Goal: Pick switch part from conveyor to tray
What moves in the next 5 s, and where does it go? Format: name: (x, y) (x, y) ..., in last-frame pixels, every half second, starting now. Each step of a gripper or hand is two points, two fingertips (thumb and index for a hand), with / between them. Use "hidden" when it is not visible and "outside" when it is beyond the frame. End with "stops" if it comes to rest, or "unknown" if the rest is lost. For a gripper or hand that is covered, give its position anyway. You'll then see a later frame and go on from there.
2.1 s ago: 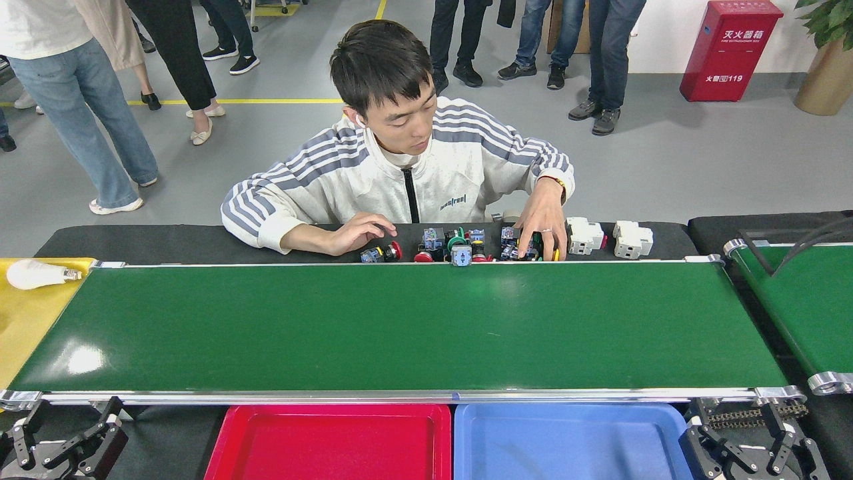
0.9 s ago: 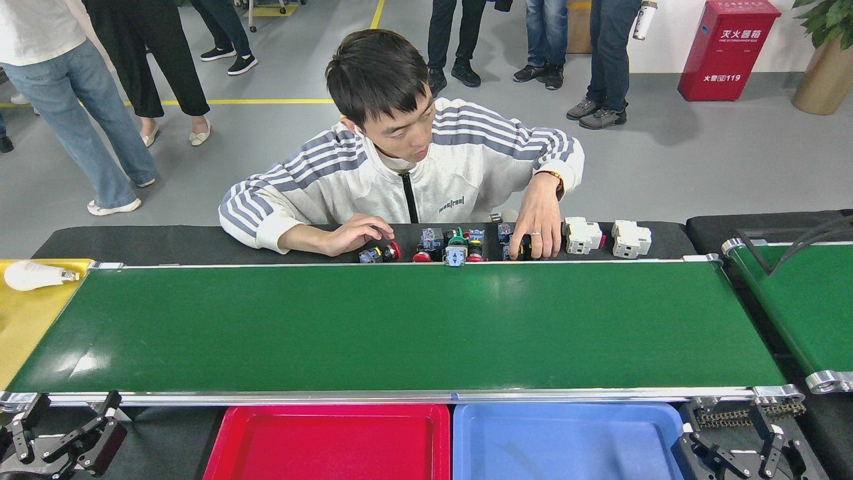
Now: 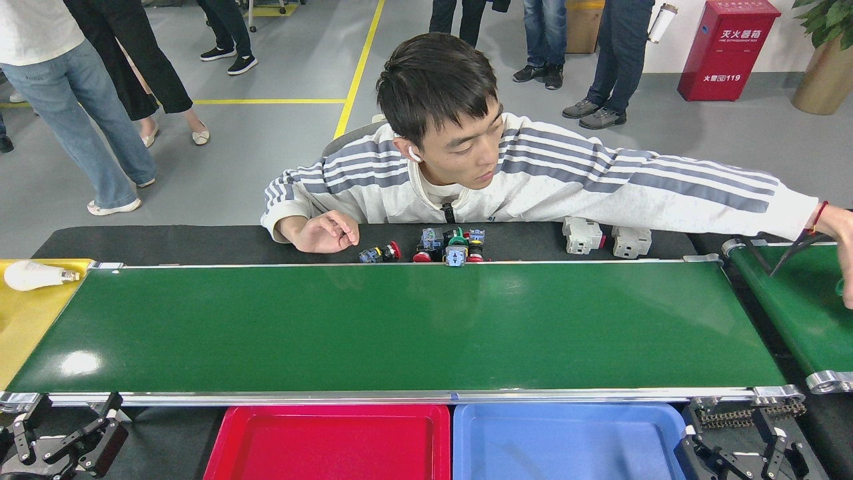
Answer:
green push-button switch: (850, 293) (819, 307) (759, 313) (698, 322) (672, 323) (641, 323) (613, 322) (588, 319) (534, 335) (432, 419) hidden
yellow push-button switch: hidden (833, 287) (796, 297) (746, 312) (699, 319) (669, 319) (638, 318) (609, 313) (553, 323) (433, 408) (385, 447)
green push-button switch: hidden hidden (835, 302) (793, 305) (732, 322) (709, 325) (679, 324) (654, 321) (627, 320) (595, 320) (558, 318)
red push-button switch: (476, 247) (476, 247) (481, 249) (485, 252) (494, 253) (518, 252) (531, 238) (576, 211) hidden (826, 328) (751, 342)
red push-button switch: hidden hidden (480, 242) (491, 246) (501, 243) (527, 246) (546, 237) (584, 213) hidden hidden (792, 313)
red push-button switch: hidden hidden hidden hidden hidden hidden (556, 240) (593, 216) hidden hidden (820, 304)
green push-button switch: (432, 241) (432, 241) (435, 239) (445, 233) (451, 232) (460, 229) (464, 228) (466, 228) (465, 228) (463, 230) (452, 240)
hand on the left: (346, 241)/(357, 241) (355, 238)/(367, 239) (361, 227)/(376, 225) (363, 231)/(378, 228) (365, 232)/(381, 229) (365, 232)/(381, 229) (354, 232)/(367, 228) (328, 238)/(336, 237) (318, 250)/(326, 256) (324, 240)/(334, 244) (337, 226)/(348, 227)
hand on the right: (841, 280)/(850, 305) (645, 211)/(667, 235) (481, 236)/(490, 248) (494, 239)/(506, 260) (485, 233)/(511, 258) (499, 239)/(530, 258) (513, 223)/(534, 245) (626, 209)/(643, 237) (811, 255)/(827, 281) (652, 217)/(681, 238) (474, 237)/(458, 245)
robot's left gripper: (50, 400)/(116, 397) (50, 399)/(116, 397) (50, 399)/(116, 396) (48, 397)/(114, 395) (48, 397)/(114, 395) (48, 388)/(114, 387) (49, 388)/(115, 386) (49, 380)/(116, 379) stops
robot's right gripper: (755, 414)/(690, 412) (757, 412)/(691, 409) (757, 411)/(692, 408) (762, 386)/(695, 378) (728, 355)/(669, 349) (686, 345)/(630, 343) (657, 329)/(603, 331) (609, 325)/(603, 326) (541, 327)/(536, 330) (465, 380)/(435, 433) (645, 401)/(591, 404)

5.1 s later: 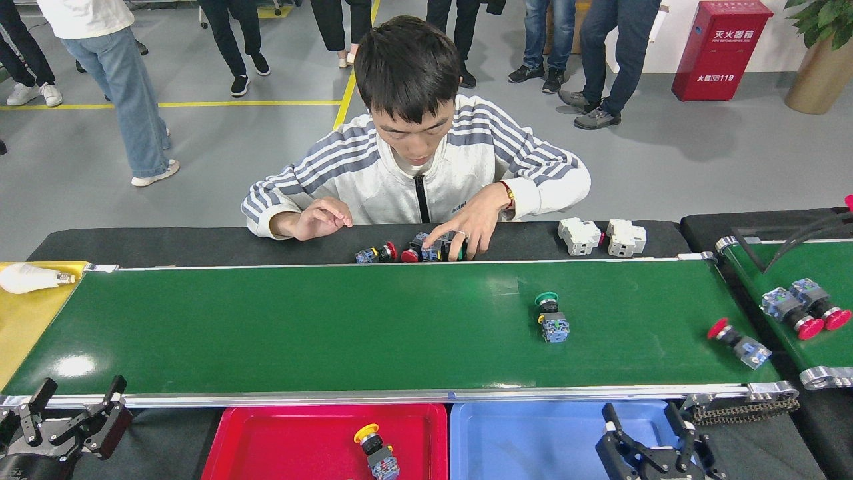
green push-button switch: (552, 317) (524, 318) (506, 320) (471, 359) (421, 440) hidden hidden hidden hidden hidden hidden
red push-button switch: (740, 344) (700, 353) (681, 359) (656, 362) (622, 360) (587, 359) (558, 358) (532, 356) (508, 370) hidden hidden
red push-button switch: (792, 313) (735, 341) (716, 348) (693, 351) (659, 349) (625, 348) (597, 348) (568, 332) (539, 323) (509, 322) (478, 321)
red push-button switch: (820, 304) (774, 317) (738, 339) (716, 343) (682, 341) (647, 339) (620, 339) (594, 340) (566, 338) (534, 337) (502, 335)
green push-button switch: (445, 249) (447, 250) (469, 245) (489, 236) hidden (807, 331) (747, 349) (713, 357) (683, 357) (650, 355) (617, 354)
red push-button switch: (456, 248) (463, 249) (485, 243) (504, 235) hidden (826, 304) (764, 323) (726, 333) (699, 333) (667, 332) (634, 331)
green push-button switch: (450, 241) (457, 240) (482, 231) (503, 224) hidden (852, 311) (831, 318) (774, 328) (727, 331) (695, 330) (663, 329)
white circuit breaker: (626, 239) (631, 240) (644, 243) (653, 247) (652, 247) (648, 245) (652, 246) (663, 248) (762, 252) (781, 294) (731, 332)
white circuit breaker: (580, 236) (585, 237) (598, 240) (606, 243) (605, 243) (601, 241) (626, 224) (656, 230) (761, 232) (782, 263) (755, 288)
red push-button switch: (376, 255) (380, 254) (391, 251) (398, 251) (397, 251) (394, 251) (397, 251) (403, 251) stops
red push-button switch: (417, 248) (418, 247) (429, 246) (437, 245) (436, 245) (432, 245) (436, 245) (442, 245) stops
hand on the left: (339, 224)/(350, 224) (344, 231)/(358, 235) (353, 234)/(366, 239) (351, 238)/(364, 245) (339, 244)/(349, 254) (336, 239)/(346, 245) (340, 239)/(350, 245) (343, 240)/(354, 247) (338, 243)/(348, 252) (335, 247)/(343, 258) (335, 247)/(343, 258)
hand on the right: (446, 240)/(424, 247) (460, 246)/(442, 255) (479, 243)/(478, 258) (485, 241)/(503, 256) outside (598, 221)/(638, 247) (607, 222)/(645, 230) (639, 233)/(669, 241) (738, 242)/(778, 251) (740, 278)/(775, 288) (724, 285)/(743, 312)
robot's left gripper: (55, 383)/(120, 381) (81, 386)/(143, 387) (87, 388)/(148, 388) (86, 385)/(148, 386) stops
robot's right gripper: (666, 408)/(610, 408) (628, 352)/(572, 358) (537, 314)/(489, 329) (496, 320)/(494, 321) (448, 414)/(409, 466) (653, 417)/(594, 421) (635, 388)/(577, 395) (545, 348)/(510, 356) (524, 353)/(523, 353) (460, 407)/(419, 458) (672, 423)/(614, 425)

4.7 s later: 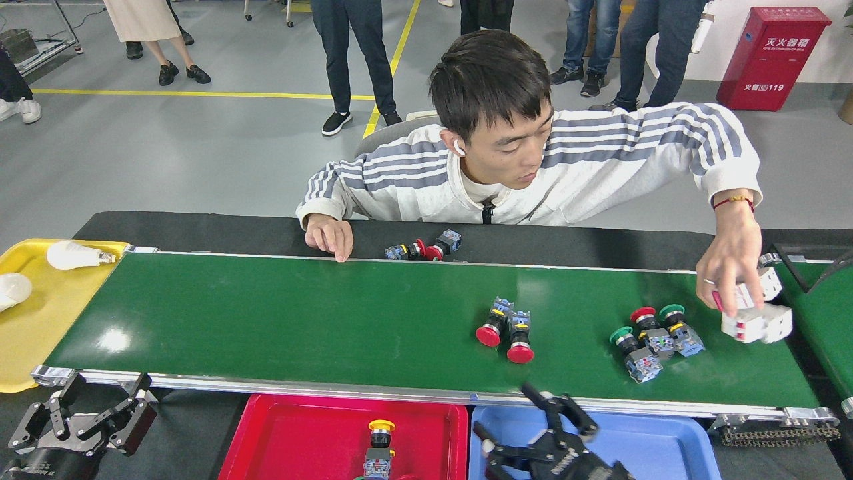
yellow push-button switch: (378, 451) (379, 451) (381, 449) (381, 449) (375, 449) (363, 449) (363, 449) (367, 447) (366, 447) (354, 449) (352, 451)
red push-button switch: (496, 321) (466, 320) (440, 319) (413, 316) (385, 315) (345, 316) (319, 315) (294, 312) (268, 309) (226, 315) (236, 316)
red push-button switch: (520, 336) (488, 335) (462, 333) (435, 332) (405, 330) (365, 330) (339, 330) (319, 320) (297, 306) (253, 306) (264, 309)
green push-button switch: (636, 355) (603, 353) (576, 352) (548, 351) (433, 449) (400, 468) (399, 468) (403, 467) (402, 467) (390, 468) (389, 470)
red push-button switch: (653, 332) (620, 331) (594, 329) (565, 327) (535, 326) (495, 323) (467, 322) (441, 320) (410, 318) (367, 318) (337, 321)
green push-button switch: (681, 329) (650, 328) (623, 328) (591, 328) (560, 327) (519, 323) (492, 323) (466, 320) (436, 319) (392, 319) (362, 321)
white circuit breaker: (756, 321) (714, 339) (686, 339) (657, 337) (626, 335) (583, 330) (556, 329) (529, 328) (518, 316) (574, 317) (642, 434)
white circuit breaker: (757, 285) (754, 290) (803, 299) (759, 348) (722, 340) (679, 331) (652, 330) (625, 330) (593, 327) (549, 322) (518, 321)
red push-button switch: (405, 249) (405, 249) (409, 249) (409, 249) (409, 249) (403, 250) (402, 250) (459, 241) (635, 260) (652, 314) (625, 327)
red push-button switch: (444, 245) (444, 245) (448, 245) (448, 245) (448, 245) (440, 249) (448, 250) (480, 246) (656, 263) (686, 305) (664, 314)
green push-button switch: hidden hidden hidden hidden hidden hidden (458, 255) (489, 252) (678, 265) (725, 306) (706, 316)
hand on the left: (335, 248)/(343, 260) (335, 247)/(343, 257) (335, 247)/(343, 257) (337, 244)/(345, 255) (349, 237)/(360, 245) (381, 245)/(397, 250) (399, 236)/(405, 252) (454, 233)/(468, 232) (455, 228)/(473, 223) (437, 228)/(454, 224) (430, 229)/(444, 230)
hand on the right: (705, 301)/(732, 315) (738, 274)/(753, 309) (778, 302)/(830, 316) (719, 311)/(731, 336) (694, 329)/(750, 348) (486, 260)/(491, 273) (451, 245)/(441, 258) (479, 229)/(471, 258) (625, 265)/(666, 279) (661, 273)/(696, 291) (536, 232)/(552, 250)
robot's left gripper: (85, 378)/(146, 378) (83, 376)/(145, 375) (86, 373)/(147, 373) (94, 372)/(154, 373) (138, 358)/(195, 364) (229, 333)/(278, 352) (275, 341)/(320, 364) (265, 323)/(311, 338) (254, 315)/(300, 326) (235, 317)/(256, 318) (239, 317)/(248, 317)
robot's right gripper: (511, 389)/(467, 427) (710, 420)/(647, 414) (596, 357)/(550, 361) (553, 356)/(550, 357) (473, 407)/(430, 455) (633, 412)/(578, 420) (637, 363)/(581, 368) (553, 333)/(506, 346) (523, 329)/(519, 330) (572, 319)/(565, 321) (698, 452)/(650, 478)

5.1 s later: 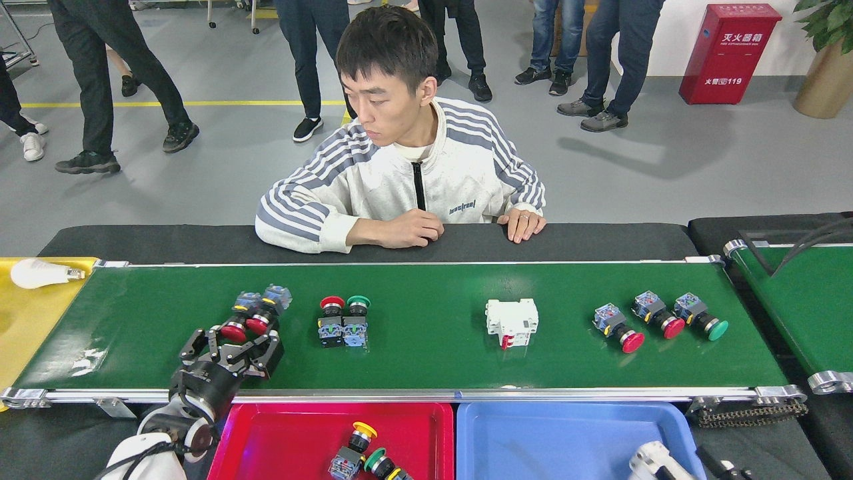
yellow push-button switch: (352, 452) (377, 449) (386, 444) (385, 444) (381, 444) (376, 445) (365, 449) (361, 451) (362, 451) (358, 451) (354, 452)
red push-button switch: (241, 316) (317, 407) hidden hidden hidden hidden hidden hidden hidden hidden hidden
red push-button switch: (269, 309) (365, 425) (378, 421) (376, 421) (371, 421) (367, 422) (355, 426) (352, 428) (352, 428) (348, 430) (343, 431)
green push-button switch: (389, 471) (408, 469) (414, 469) (412, 469) (407, 469) (403, 469) (392, 472) (389, 473) (389, 473) (385, 474) (381, 475)
red push-button switch: (331, 321) (326, 313) (305, 309) (278, 308) (243, 308) (218, 306) (199, 309) (230, 378) (271, 455) hidden hidden
green push-button switch: (356, 321) (351, 315) (331, 311) (303, 309) (268, 309) (243, 306) (226, 308) (258, 390) (298, 464) hidden hidden
white circuit breaker: (658, 467) hidden hidden hidden hidden hidden (645, 479) (648, 479) (648, 479) (643, 479) (639, 479)
white circuit breaker: (512, 321) (506, 325) (484, 324) (453, 322) (417, 320) (383, 318) (338, 321) (307, 322) (279, 323) (243, 326) (209, 327)
red push-button switch: (618, 328) (615, 339) (592, 340) (559, 339) (505, 360) (422, 431) (419, 434) (419, 435) (418, 435) (414, 436) (410, 436)
red push-button switch: (658, 315) (659, 328) (637, 329) (605, 326) (568, 322) (532, 318) (487, 316) (456, 315) (429, 316) (393, 317) (359, 318)
green push-button switch: (701, 316) (703, 332) (681, 336) (649, 332) (610, 327) (573, 323) (527, 320) (496, 319) (468, 319) (432, 319) (398, 319)
hand on the left: (429, 229)/(443, 232) (456, 225)/(470, 234) (449, 197)/(467, 210) (437, 202)/(458, 210) (408, 214)/(432, 222) (426, 205)/(444, 219) outside outside outside outside outside
hand on the right: (500, 220)/(512, 239) (514, 219)/(526, 225) (450, 191)/(441, 213) (447, 200)/(422, 210) (437, 214)/(423, 221) (445, 207)/(421, 213) outside outside outside outside outside
robot's left gripper: (265, 319)/(275, 321) (295, 393)/(332, 433) (187, 372)/(241, 382) (212, 341)/(265, 354) (218, 320)/(268, 326) (205, 320)/(255, 321) (171, 325)/(186, 323) (241, 391)/(264, 406) (235, 431)/(283, 464) (146, 412)/(207, 418) (132, 353)/(189, 352)
robot's right gripper: (717, 451)/(667, 474) (765, 424)/(701, 419) (632, 351)/(579, 362) (566, 334)/(553, 338) (508, 354)/(497, 359) (477, 376)/(433, 417) (652, 386)/(597, 393) (681, 385)/(624, 390) (701, 388)/(641, 393) (713, 392)/(652, 395) (722, 390)/(660, 394)

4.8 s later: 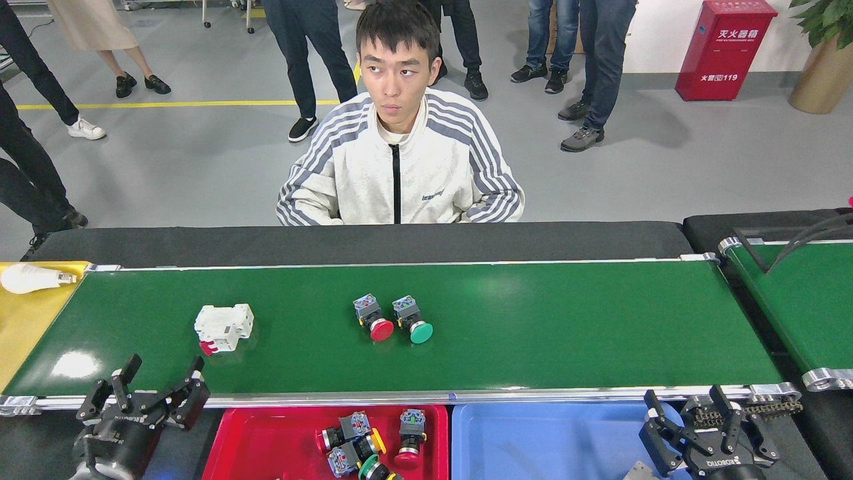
yellow push-button switch: (355, 452) (354, 452) (348, 454) (346, 455) (357, 452) (361, 451) (361, 451) (361, 451) (358, 452) (347, 455) (318, 465)
red push-button switch: (344, 431) (343, 431) (337, 433) (334, 433) (345, 430) (350, 428) (350, 428) (350, 428) (347, 429) (335, 433) (302, 447)
green push-button switch: (381, 475) (380, 475) (375, 476) (372, 476) (383, 474) (388, 473) (388, 473) (388, 473) (384, 475) (373, 476) (342, 478)
white circuit breaker: (640, 479) (639, 479) (635, 477) (632, 475) (642, 477) (646, 479) (646, 479) (646, 479) (643, 479) (635, 476) (608, 462)
white circuit breaker: (223, 327) (190, 328) (153, 328) (140, 326) (255, 366) (426, 427) (506, 457) (533, 468) (530, 467) (519, 464) (490, 458)
red push-button switch: (411, 436) (409, 436) (403, 437) (400, 437) (412, 436) (417, 436) (417, 436) (417, 436) (414, 436) (401, 437) (371, 442)
red push-button switch: (373, 317) (339, 318) (303, 322) (270, 324) (257, 319) (235, 317) (206, 317) (177, 317) (145, 320) (94, 332) (24, 361)
green push-button switch: (412, 319) (378, 320) (342, 322) (309, 324) (296, 320) (272, 320) (243, 320) (213, 320) (181, 321) (135, 331) (59, 341)
hand on the left: outside outside outside outside outside outside outside outside outside (397, 220)/(413, 227) (360, 216)/(378, 227)
hand on the right: outside outside outside outside outside outside outside outside outside (418, 209)/(424, 223) (385, 218)/(379, 226)
robot's left gripper: (141, 355)/(199, 357) (136, 343)/(191, 341) (132, 332)/(185, 325) (138, 325)/(146, 323) (236, 325)/(244, 328) (453, 445)/(477, 475) (482, 423)/(532, 474) (165, 384)/(225, 386) (107, 355)/(167, 349) (63, 354)/(123, 341) (12, 364)/(44, 354)
robot's right gripper: (714, 392)/(652, 395) (728, 389)/(667, 393) (723, 390)/(663, 396) (714, 386)/(656, 395) (755, 386)/(692, 389) (763, 386)/(699, 388) (761, 386)/(698, 389) (758, 387)/(695, 390) (755, 386)/(693, 390) (748, 385)/(687, 391) (691, 346)/(637, 359)

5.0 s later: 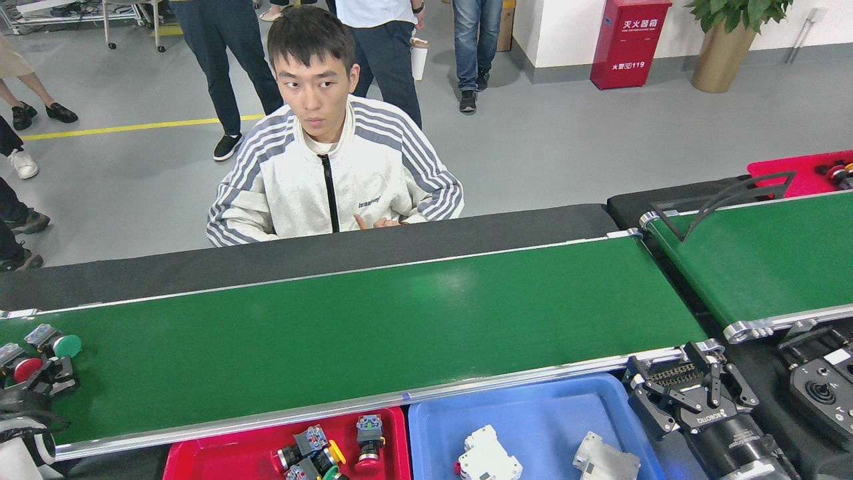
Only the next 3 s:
yellow push-button switch: (316, 465) (331, 460) (345, 455) (354, 453) (351, 454) stops
red push-button switch: (300, 448) (316, 441) (335, 434) (345, 431) (342, 431) stops
green push-button switch: (340, 479) (356, 479) (370, 478) (376, 477) (373, 478) stops
white circuit breaker: (606, 461) (621, 469) (632, 475) stops
white circuit breaker: (488, 457) (502, 461) (515, 463) stops
red push-button switch: (369, 443) (385, 440) (398, 438) stops
red push-button switch: (19, 363) (112, 368) (214, 411) (273, 457) (270, 459) stops
green push-button switch: (53, 341) (77, 316) (87, 298) (72, 293) (33, 307) (11, 296) (233, 263)
hand on the left: (357, 216)/(376, 227) (377, 211)/(401, 221) (349, 210)/(366, 220) (280, 203)/(279, 218) (116, 252)/(103, 268) (13, 287)/(1, 297) (239, 257)/(248, 264)
hand on the right: (382, 219)/(376, 227) (401, 213)/(393, 221) (412, 209)/(403, 219) outside outside outside outside
robot's left gripper: (14, 364)/(42, 355) (80, 343)/(92, 341) (214, 416)/(257, 450) (123, 416)/(183, 420) (51, 431)/(119, 424) (15, 435)/(87, 423) (18, 412)/(89, 400)
robot's right gripper: (690, 347)/(635, 359) (695, 348)/(640, 360) (730, 362)/(672, 369) (730, 365)/(672, 373) (718, 378)/(658, 388) (713, 378)/(653, 387) (702, 385)/(643, 391)

